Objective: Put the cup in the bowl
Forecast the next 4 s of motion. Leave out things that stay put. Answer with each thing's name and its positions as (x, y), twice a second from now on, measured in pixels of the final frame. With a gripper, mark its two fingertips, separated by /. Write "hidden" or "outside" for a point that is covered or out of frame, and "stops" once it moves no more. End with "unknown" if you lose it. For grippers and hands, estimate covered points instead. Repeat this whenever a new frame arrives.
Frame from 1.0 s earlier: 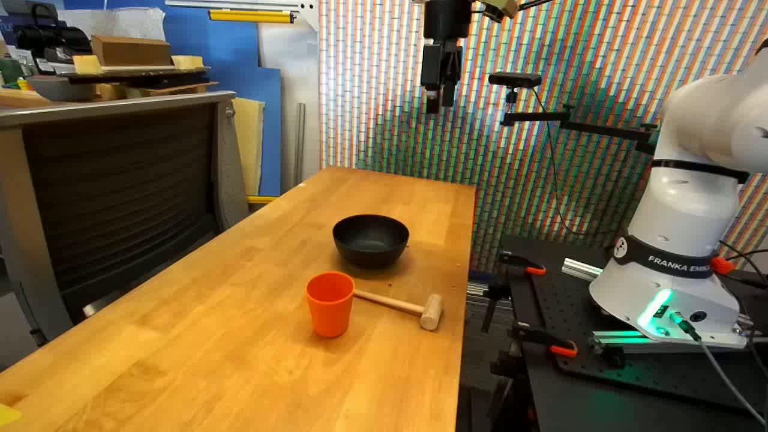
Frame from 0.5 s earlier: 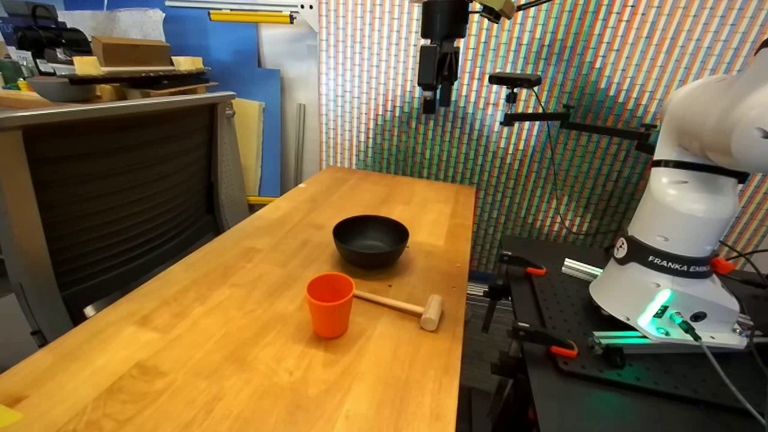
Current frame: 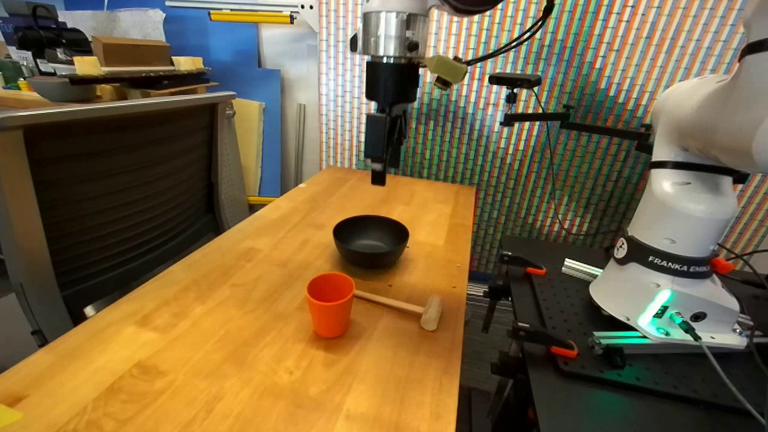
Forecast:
orange plastic cup: (330, 304) (330, 304) (330, 304) (330, 304) (330, 304) (334, 255) (356, 193) (366, 208) (373, 234)
gripper: (393, 166)/(379, 183) (364, 242)/(357, 274) (341, 265)/(334, 300) (335, 275)/(329, 304) (333, 281)/(331, 290) (340, 239)/(339, 241) (363, 170)/(362, 171) (391, 202)/(390, 203) (385, 224)/(380, 227)

